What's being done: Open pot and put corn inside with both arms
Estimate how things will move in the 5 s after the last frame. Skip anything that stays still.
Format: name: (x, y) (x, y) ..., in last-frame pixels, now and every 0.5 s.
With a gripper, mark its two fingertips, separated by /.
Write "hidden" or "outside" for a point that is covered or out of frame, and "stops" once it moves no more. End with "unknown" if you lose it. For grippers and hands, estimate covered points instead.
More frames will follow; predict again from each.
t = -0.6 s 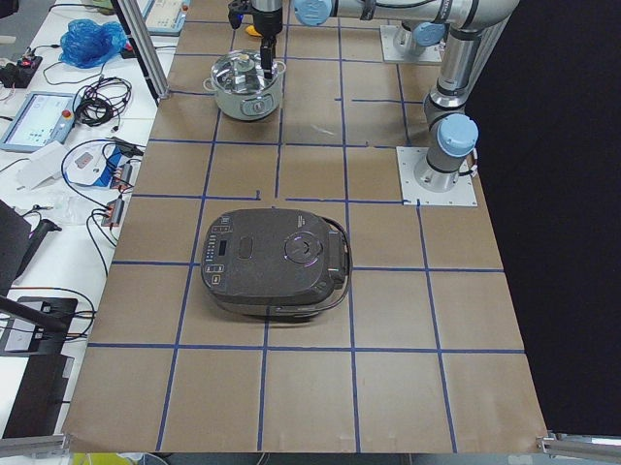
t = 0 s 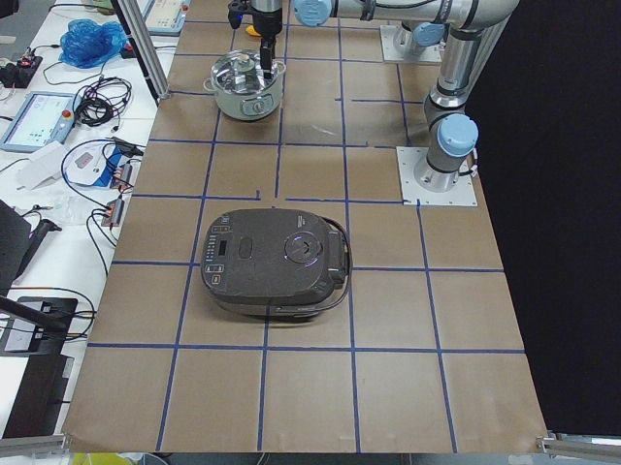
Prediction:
robot's left gripper: (268, 79)/(271, 61) (269, 80)/(272, 61) (265, 78)/(269, 59) (247, 53)/(250, 34) (236, 54)/(239, 37) (241, 59)/(244, 43) (243, 61)/(247, 45) (245, 67)/(248, 51) (245, 67)/(247, 54) (243, 61)/(244, 52) (235, 60)/(237, 50)
robot's right gripper: outside outside outside outside (254, 31)/(257, 20) (260, 41)/(262, 31) (259, 31)/(260, 26) (263, 12)/(264, 7) outside outside (249, 6)/(249, 1)

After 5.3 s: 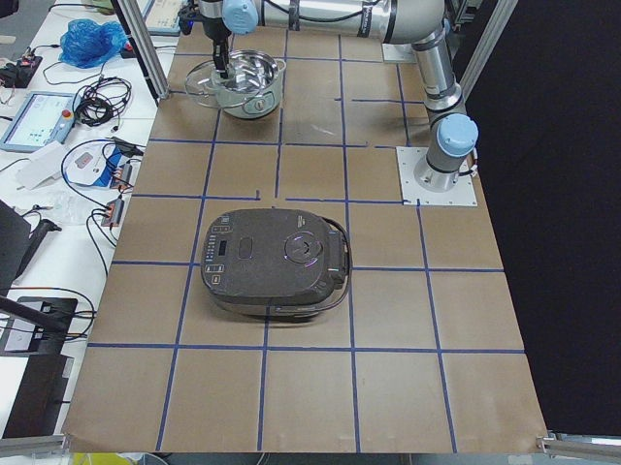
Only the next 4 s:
glass pot lid: (222, 83) (225, 120) (227, 157) (230, 167) stops
robot's left gripper: (221, 89)/(222, 79) (218, 142)/(219, 131) (226, 160)/(227, 149) (232, 164)/(233, 147) (242, 129)/(241, 108) (268, 84)/(267, 64) (270, 83)/(271, 62) stops
robot's right gripper: (241, 42)/(242, 36) (247, 79)/(247, 72) (251, 86)/(250, 73) (251, 58)/(252, 43) (277, 3)/outside (288, 0)/outside outside stops

